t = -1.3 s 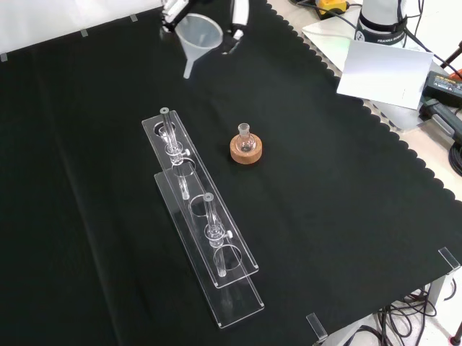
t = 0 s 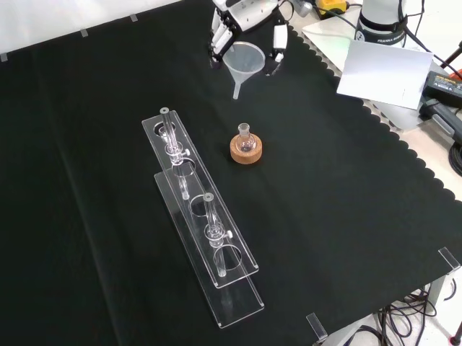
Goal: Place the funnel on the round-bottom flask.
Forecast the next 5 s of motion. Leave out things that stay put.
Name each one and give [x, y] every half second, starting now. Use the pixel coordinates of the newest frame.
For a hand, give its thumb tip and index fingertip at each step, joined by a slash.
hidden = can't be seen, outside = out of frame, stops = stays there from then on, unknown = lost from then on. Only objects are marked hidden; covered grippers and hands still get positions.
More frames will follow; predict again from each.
translucent plastic funnel: [243, 64] [246, 84] [247, 95] [246, 100] [244, 104] [243, 106] [246, 110] stops
white five-fingered robot hand: [269, 73]/[214, 66] [272, 91]/[219, 85] [272, 102]/[221, 97] [270, 107]/[220, 103] [268, 110]/[218, 107] [267, 112]/[217, 109] [270, 116]/[220, 114] [271, 118]/[221, 116] stops

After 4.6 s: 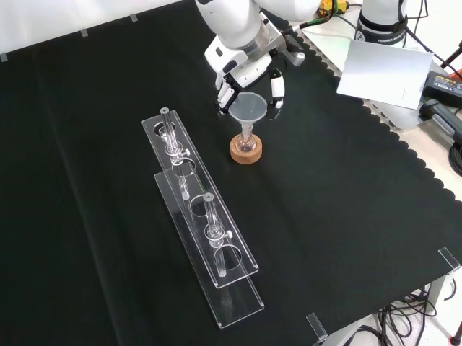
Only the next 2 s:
white five-fingered robot hand: [272, 118]/[222, 115] [270, 118]/[220, 118] [271, 116]/[217, 116] [274, 109]/[213, 106] [278, 102]/[209, 97]

